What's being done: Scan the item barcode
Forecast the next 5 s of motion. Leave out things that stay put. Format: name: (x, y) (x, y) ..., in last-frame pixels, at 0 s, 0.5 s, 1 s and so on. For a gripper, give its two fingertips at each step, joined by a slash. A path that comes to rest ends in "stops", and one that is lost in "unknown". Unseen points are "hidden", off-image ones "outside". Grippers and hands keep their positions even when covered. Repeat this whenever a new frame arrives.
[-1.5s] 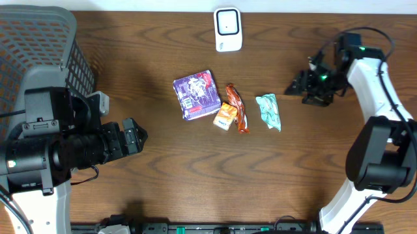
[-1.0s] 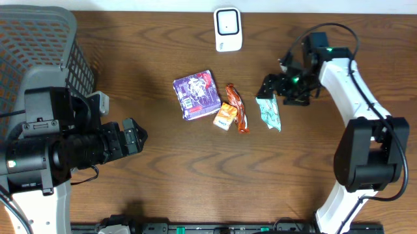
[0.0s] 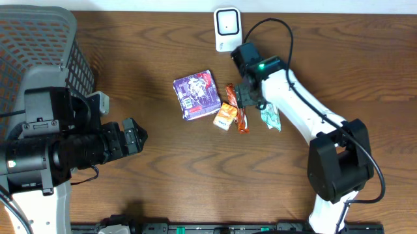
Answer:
teal snack packet: (269, 112) (269, 112) (268, 113) (268, 114) (261, 99) (259, 112) (267, 113) (266, 114) (263, 112) (260, 110) (257, 108)
robot's right gripper: (246, 100)/(273, 96) (256, 114)/(277, 111) (260, 112)/(272, 111) (266, 113)/(268, 113) (258, 99)/(258, 100) (255, 111)/(255, 111) (284, 104)/(295, 112) (277, 115)/(278, 115) (264, 102)/(264, 102) (268, 101)/(268, 101) (261, 100)/(261, 100)

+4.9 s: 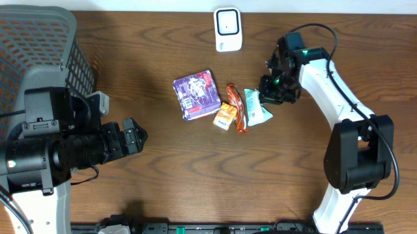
teal snack packet: (257, 108) (258, 110) (260, 112) (261, 114) (261, 114) (261, 113) (261, 113) (259, 106) (256, 99) (257, 99) (271, 103)
robot's right gripper: (261, 101)/(261, 101) (255, 100)/(255, 100) (257, 106)/(257, 106) (266, 102)/(269, 102) (259, 109)/(260, 109) (270, 81)/(279, 83) (253, 104)/(277, 107) (255, 101)/(261, 104) (251, 95)/(263, 101) (255, 98)/(264, 102) (283, 103)/(283, 103)

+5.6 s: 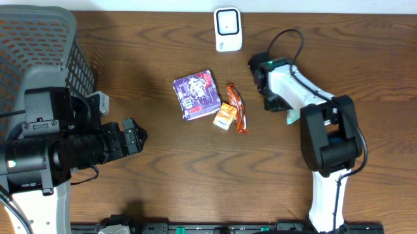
teal snack packet: (292, 109) (284, 108) (275, 107) (268, 106) (265, 107) (265, 106) (265, 105) (264, 100) (260, 90) (256, 80) (247, 50)
robot's right gripper: (285, 107)/(296, 106) (252, 88)/(278, 84) (263, 85)/(294, 85) (269, 98)/(289, 107) (271, 99)/(271, 99) (287, 86)/(287, 86) (250, 95)/(265, 93) (258, 83)/(283, 78) (262, 104)/(285, 99) (265, 103)/(265, 103) (250, 47)/(250, 47)

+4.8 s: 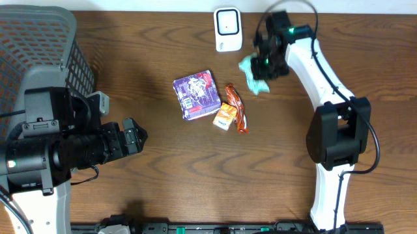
teal snack packet: (254, 74) (237, 14) (240, 11) hidden (397, 78) hidden hidden (405, 75) stops
robot's right gripper: (256, 75)/(257, 75) (236, 22)/(236, 22) (236, 30)/(237, 30) (331, 29)/(331, 29) (374, 68)/(395, 74) (358, 55)/(384, 68) (289, 62)/(314, 73) (237, 88)/(264, 88) (230, 93)/(257, 93) (230, 94)/(245, 95) (237, 105)/(241, 106)

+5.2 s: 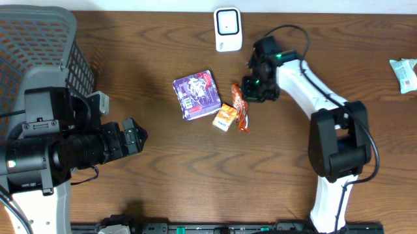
red snack bar: (241, 107) (243, 107) (243, 107) (243, 107) (246, 110) (267, 106) (261, 108) (251, 108) (250, 107) (250, 107) (249, 99)
robot's right gripper: (246, 99)/(246, 99) (256, 99)/(261, 100) (236, 98)/(250, 99) (243, 104)/(248, 105) (249, 109)/(249, 109) (278, 108)/(279, 108) (254, 111)/(263, 113) (243, 112)/(256, 113) (241, 101)/(261, 104) (245, 111)/(259, 115) (251, 110)/(251, 110)

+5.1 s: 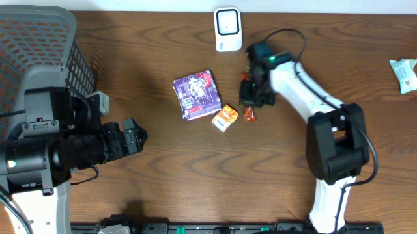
red snack bar: (248, 97) (255, 97) (251, 103) (246, 110) (246, 110) (246, 110) (246, 110) (257, 112) (267, 114) stops
robot's right gripper: (247, 104)/(247, 104) (253, 104)/(253, 104) (271, 114)/(277, 122) (255, 111)/(267, 114) (242, 97)/(256, 97) (231, 92)/(241, 92) (238, 104)/(238, 104) (252, 108)/(252, 108) (269, 108)/(269, 108) (243, 104)/(250, 104) (223, 101)/(237, 98)

